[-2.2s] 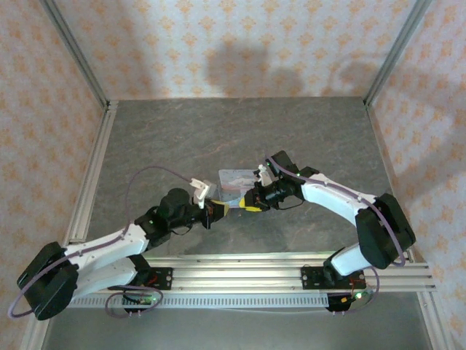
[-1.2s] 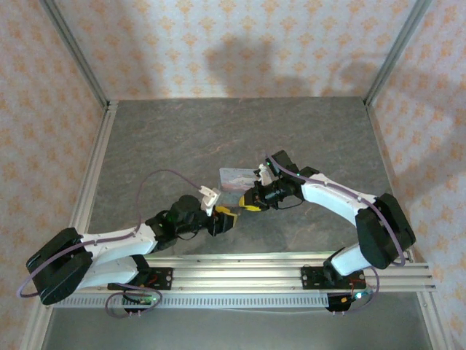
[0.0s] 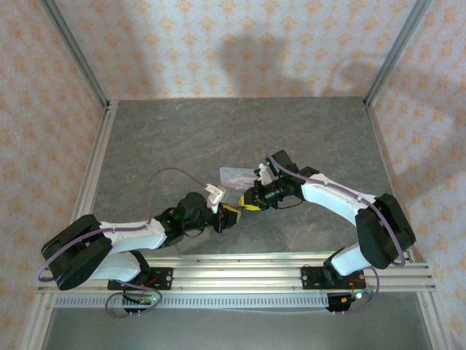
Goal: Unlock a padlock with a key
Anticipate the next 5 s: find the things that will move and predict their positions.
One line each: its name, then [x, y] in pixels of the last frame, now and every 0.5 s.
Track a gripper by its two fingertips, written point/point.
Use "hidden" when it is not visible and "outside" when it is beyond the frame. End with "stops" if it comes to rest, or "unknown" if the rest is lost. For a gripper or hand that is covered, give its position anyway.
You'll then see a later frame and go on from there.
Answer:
robot's left gripper: [239, 213]/[242, 215] [239, 212]/[242, 215] [241, 214]/[241, 214] [238, 213]/[238, 213] [240, 213]/[240, 213] [239, 211]/[239, 211] [243, 211]/[243, 211] [236, 206]/[236, 206] [237, 211]/[237, 211] [239, 205]/[239, 206] [238, 204]/[238, 204]

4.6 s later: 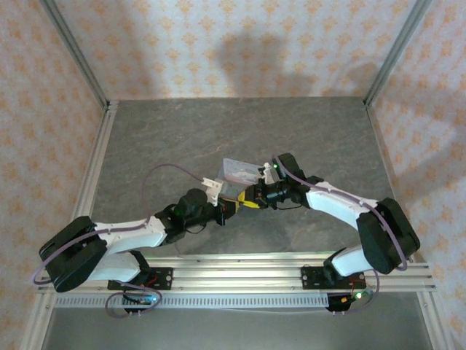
robot's left gripper: [240, 205]/[240, 205] [238, 203]/[238, 203] [231, 191]/[238, 196] [233, 203]/[240, 208] [235, 205]/[240, 208] [239, 207]/[239, 207] [239, 207]/[239, 207] [239, 206]/[240, 206] [240, 206]/[240, 206] [240, 208]/[240, 208] [226, 213]/[229, 214]
robot's right gripper: [240, 203]/[241, 204] [239, 202]/[241, 202] [240, 203]/[242, 204] [240, 203]/[242, 204] [240, 203]/[242, 204] [240, 202]/[242, 203] [240, 202]/[242, 203] [240, 201]/[242, 202] [240, 201]/[243, 202] [242, 197]/[250, 202] [248, 212]/[258, 213]

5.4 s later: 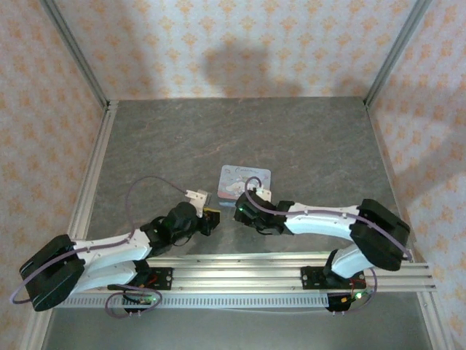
robot's left gripper: [218, 212]/[221, 214] [212, 215]/[216, 217] [211, 219]/[216, 221] [216, 215]/[223, 219] [225, 213]/[232, 216] [231, 212]/[236, 214] [235, 211]/[238, 212] [234, 210]/[238, 211] [234, 209]/[238, 211] [236, 211]/[236, 211] [234, 215]/[234, 215]
robot's right gripper: [237, 217]/[249, 218] [232, 212]/[244, 214] [234, 212]/[241, 212] [234, 210]/[239, 211] [234, 208]/[238, 209] [232, 208]/[236, 209] [234, 206]/[237, 207] [233, 205]/[237, 207] [233, 204]/[236, 205] [232, 204]/[235, 205] [231, 207]/[234, 209]

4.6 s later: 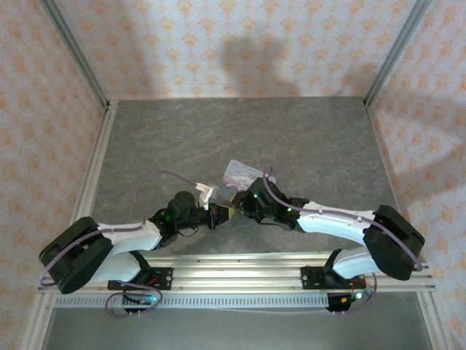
robot's left gripper: [234, 211]/[234, 212] [235, 216]/[235, 216] [236, 220]/[236, 220] [237, 215]/[237, 215] [240, 216]/[240, 216] [240, 218]/[240, 218] [238, 220]/[238, 220] [236, 221]/[236, 221] [238, 220]/[238, 220] [240, 220]/[240, 220] [242, 217]/[242, 217]
robot's right gripper: [231, 204]/[234, 206] [231, 208]/[235, 210] [232, 211]/[236, 213] [232, 208]/[236, 209] [236, 209]/[240, 210] [237, 210]/[241, 211] [236, 210]/[245, 213] [240, 205]/[251, 210] [250, 206]/[257, 210] [256, 209]/[262, 211] [270, 208]/[277, 210]

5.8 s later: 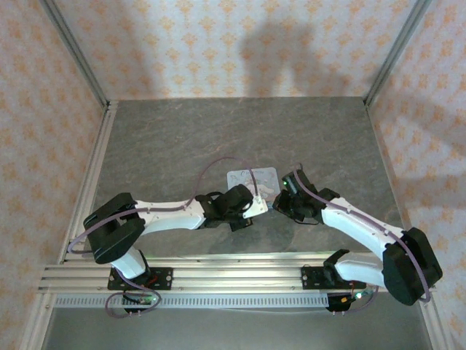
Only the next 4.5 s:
robot's left gripper: [252, 215]/[252, 215] [254, 213]/[254, 213] [242, 193]/[242, 193] [191, 191]/[191, 191] [189, 196]/[190, 196] [187, 192]/[195, 192] [162, 165]/[188, 168] [139, 166]/[166, 166] [141, 168]/[167, 168] [145, 159]/[170, 159]
robot's right gripper: [273, 208]/[279, 209] [276, 202]/[282, 204] [279, 191]/[285, 193] [272, 188]/[279, 190] [280, 180]/[289, 183] [290, 177]/[306, 182] [314, 167]/[342, 173] [323, 172]/[350, 177] [317, 162]/[344, 166] [319, 162]/[344, 166]

